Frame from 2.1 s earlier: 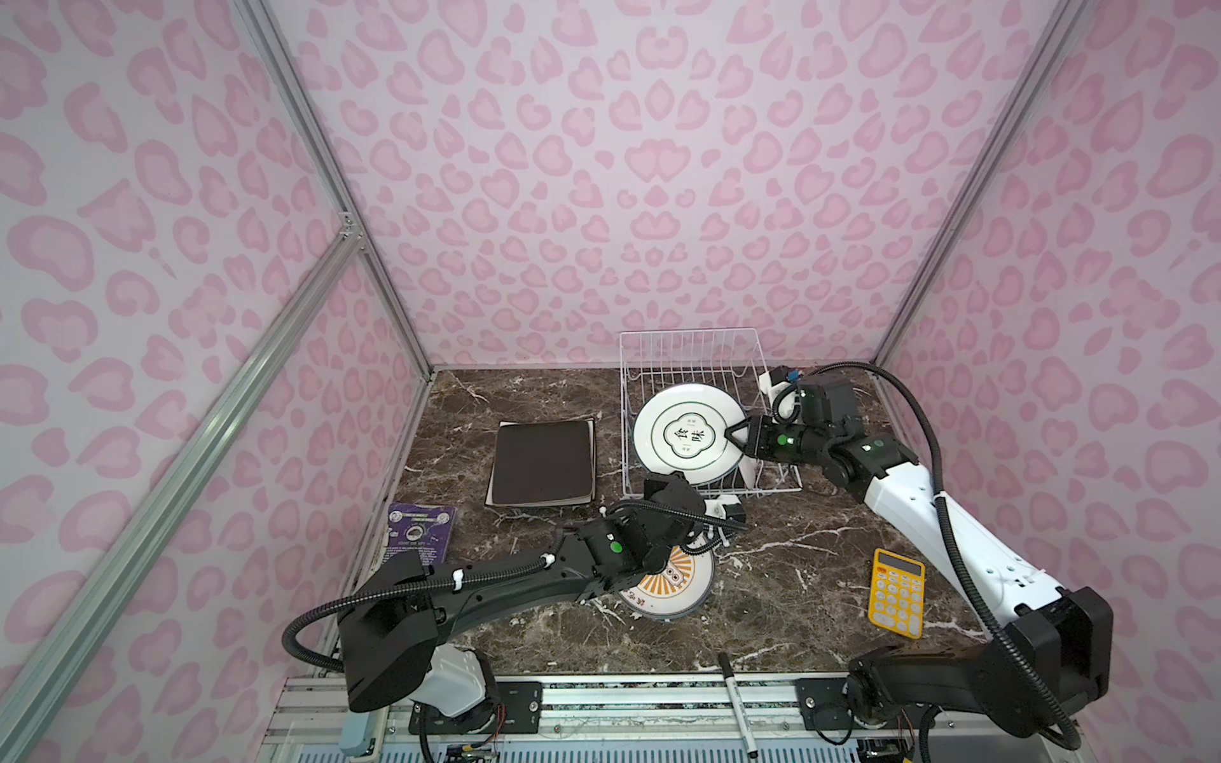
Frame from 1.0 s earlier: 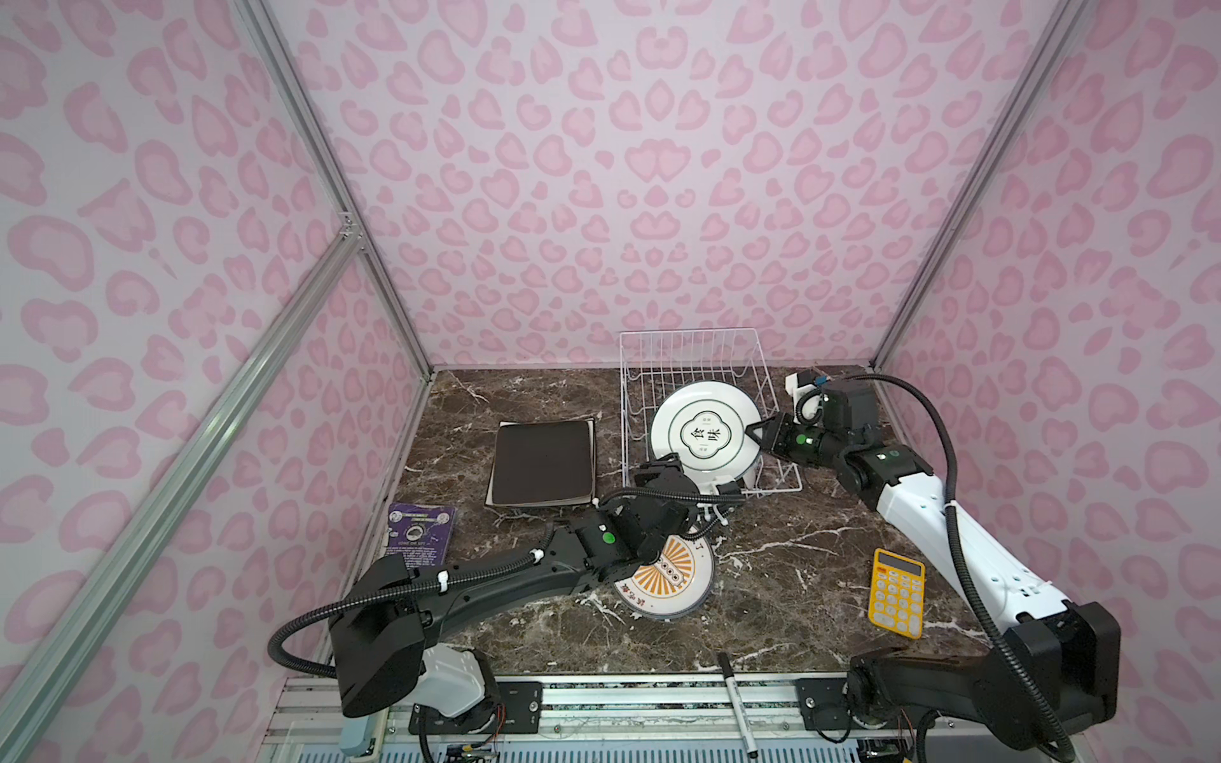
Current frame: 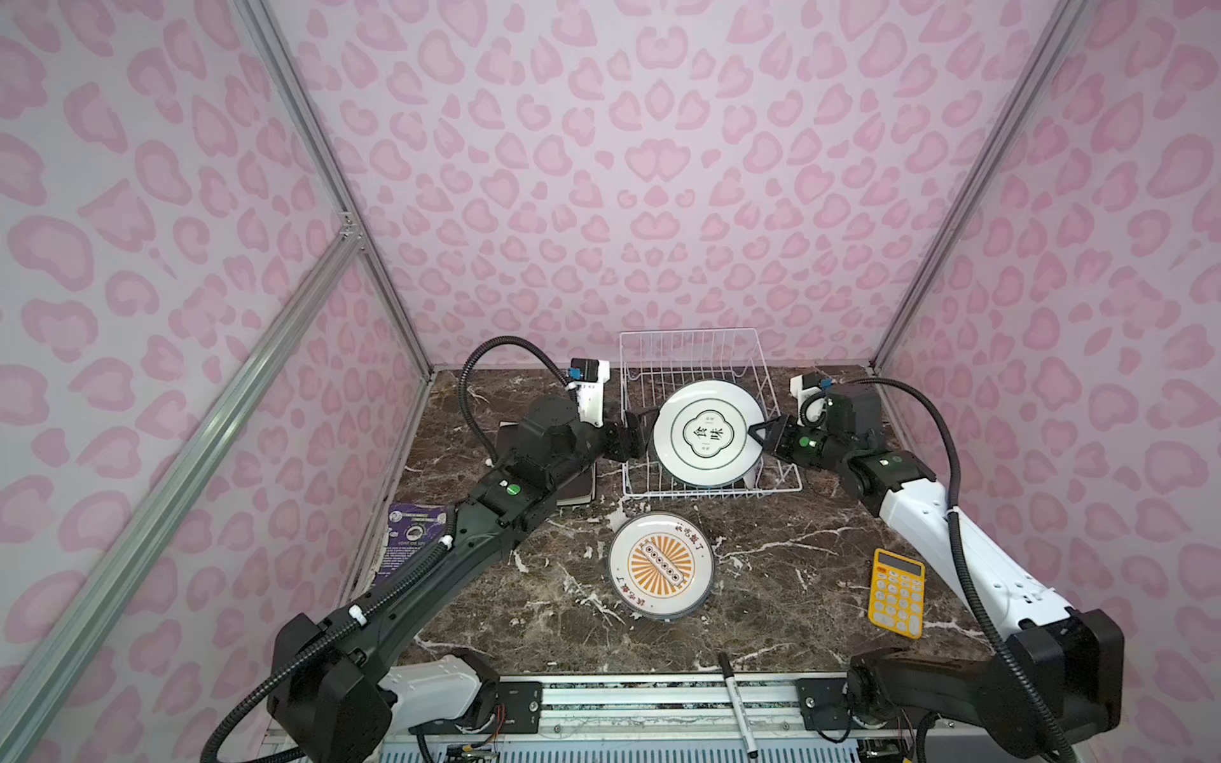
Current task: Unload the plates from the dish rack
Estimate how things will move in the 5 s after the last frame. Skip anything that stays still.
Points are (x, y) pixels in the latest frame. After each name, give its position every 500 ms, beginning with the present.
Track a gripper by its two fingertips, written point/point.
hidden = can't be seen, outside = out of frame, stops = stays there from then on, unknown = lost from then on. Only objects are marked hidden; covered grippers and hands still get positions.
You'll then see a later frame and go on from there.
white plate with black pattern: (708, 433) (709, 430) (710, 427) (710, 427) (710, 426) (710, 425) (707, 425) (705, 425) (689, 436) (670, 460) (649, 508)
robot's left gripper: (618, 404)/(656, 410) (628, 418)/(652, 405) (649, 436)/(670, 421) (665, 438)/(676, 430) (670, 438)/(674, 434) (670, 438)/(674, 434) (672, 436)/(675, 434) (672, 432)/(674, 431) (652, 441)/(654, 439) (631, 469)/(633, 468) (608, 515)/(610, 514)
robot's right gripper: (750, 429)/(752, 430) (752, 426)/(754, 427) (752, 426)/(753, 427) (749, 424)/(751, 426) (749, 426)/(751, 427) (748, 426)/(750, 427) (747, 426)/(748, 427) (745, 426)/(752, 431) (746, 420)/(773, 427) (725, 456)/(763, 433) (708, 502)/(737, 455)

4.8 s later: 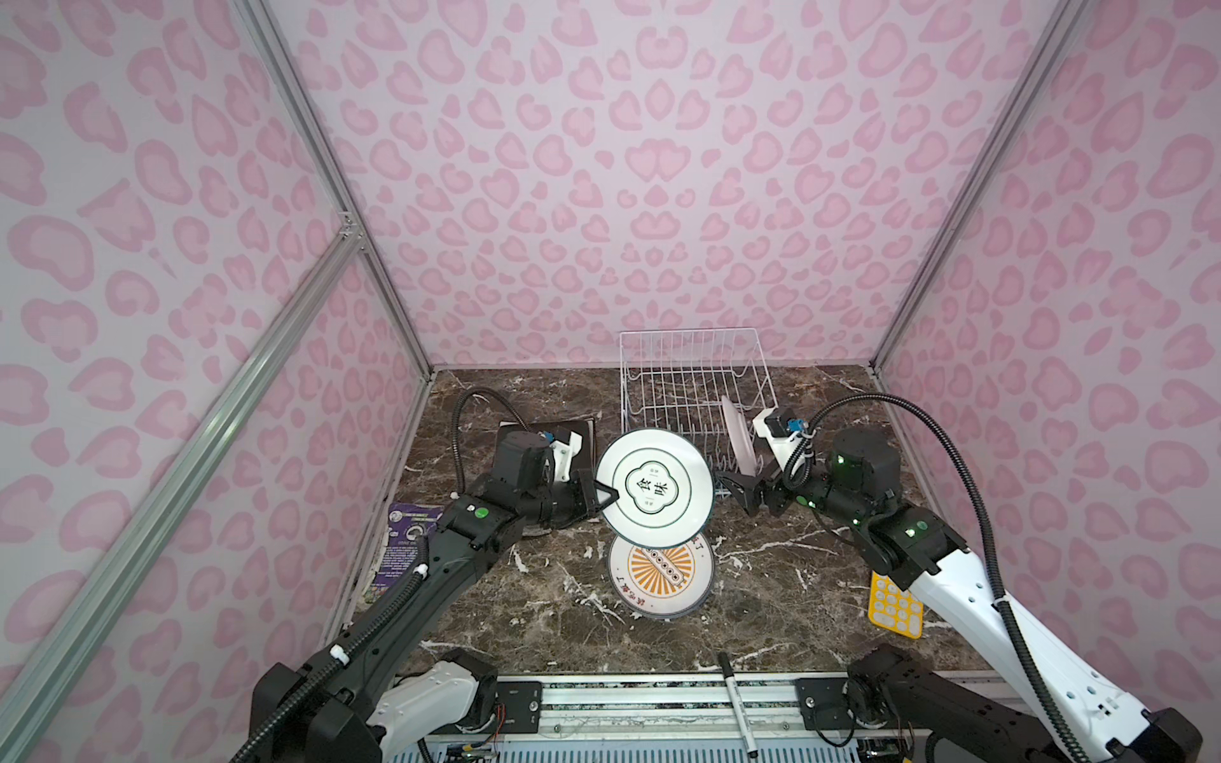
white plate with black pattern: (654, 488) (641, 538) (632, 565) (637, 563) (643, 562) (648, 561) (651, 561) stops
robot's left gripper: (615, 496)/(617, 495) (601, 540)/(603, 539) (592, 569)/(594, 568) (596, 572)/(598, 570) (606, 565)/(608, 564) (612, 560)/(614, 559) (613, 566)/(619, 563) (611, 564)/(628, 556) (608, 565)/(635, 554) stops
robot's right gripper: (717, 475)/(753, 440) (705, 520)/(729, 469) stops

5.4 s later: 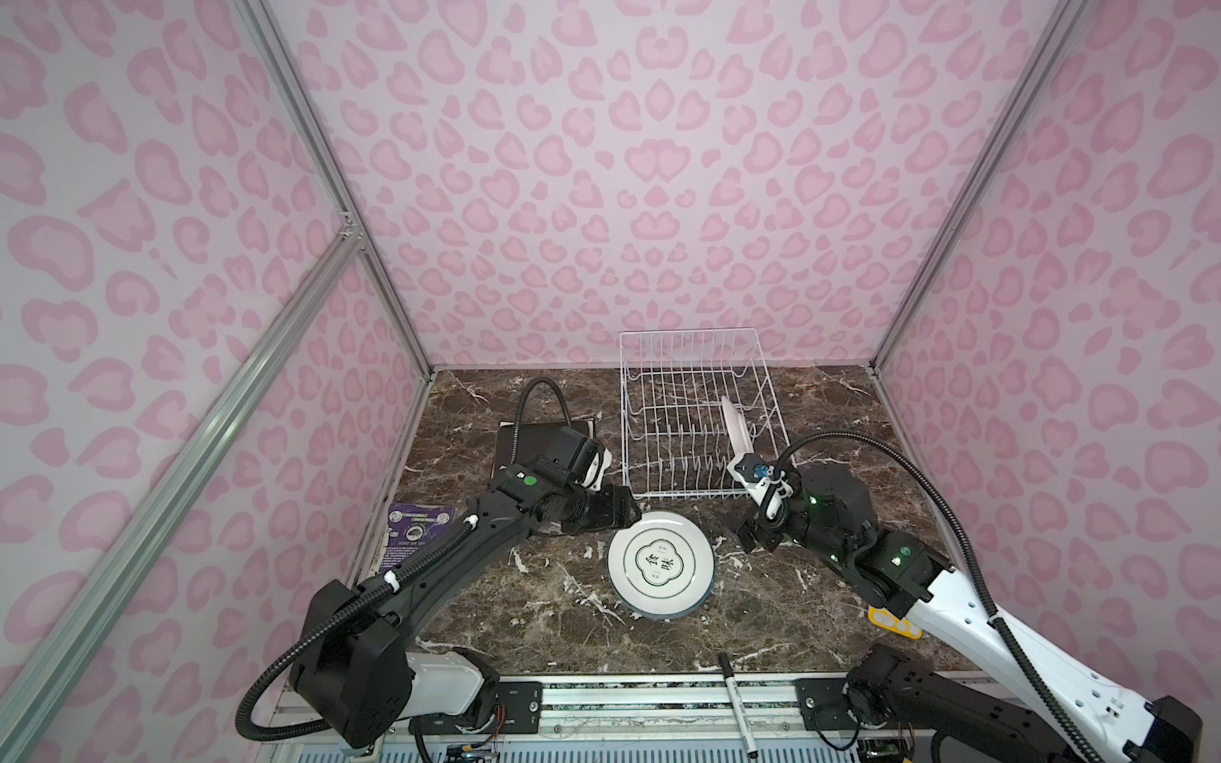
white plate with red characters: (738, 441) (738, 441) (738, 441) (738, 441) (739, 440) (745, 425) (750, 405) (707, 407) (672, 455) (676, 465) (682, 471)
robot's left gripper: (606, 522)/(639, 516) (641, 457)/(673, 457) (709, 434)/(739, 433) (733, 445)/(752, 443) (747, 442)/(750, 441) (748, 440)/(750, 439) (756, 407)/(758, 406) (677, 451)/(680, 454) (651, 495)/(651, 498) (652, 497)/(652, 500) (604, 466)/(640, 516)
robot's right gripper: (715, 511)/(751, 468) (769, 479)/(821, 462) (781, 472)/(834, 464) (789, 471)/(841, 467) (790, 470)/(843, 467) (789, 461)/(841, 458) (792, 447)/(844, 445) (802, 393)/(841, 402) (719, 416)/(746, 427) (712, 458)/(721, 462) (728, 458)/(730, 459)

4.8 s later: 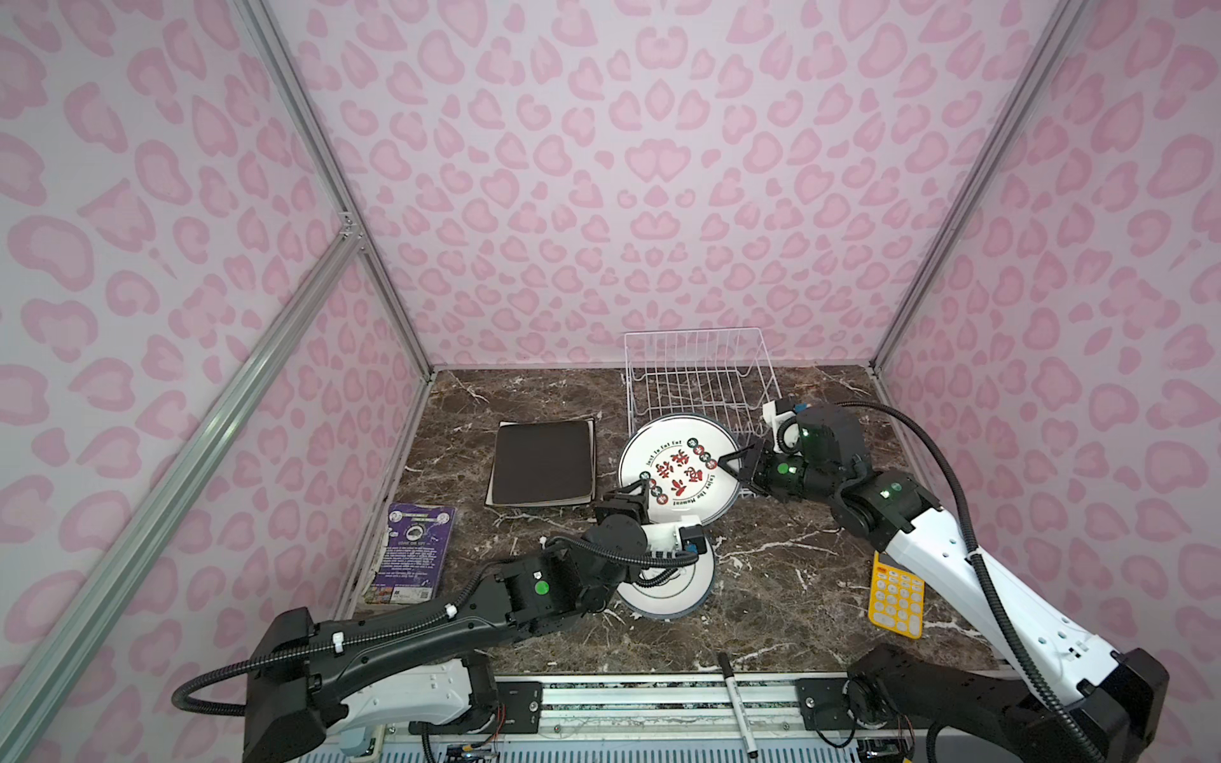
white plate with red characters: (679, 471) (682, 472) (671, 480) (667, 502) (660, 524) (654, 546) (653, 559) stops
robot's left gripper: (644, 480)/(651, 508) (557, 485)/(606, 506) (613, 491)/(630, 486) (627, 511)/(629, 511) (614, 564)/(616, 563) (616, 559)/(632, 549) (603, 553)/(642, 539) (602, 550)/(645, 539) (531, 488)/(583, 483) (455, 501)/(504, 488) (451, 478)/(498, 466)
robot's right gripper: (720, 461)/(722, 463) (722, 463)/(724, 464) (707, 464)/(708, 465) (708, 464)/(731, 468) (761, 469)/(805, 465) (763, 470)/(807, 465) (762, 469)/(806, 465) (762, 473)/(805, 470) (795, 471)/(845, 474) (823, 494)/(875, 507) (814, 459)/(865, 469)

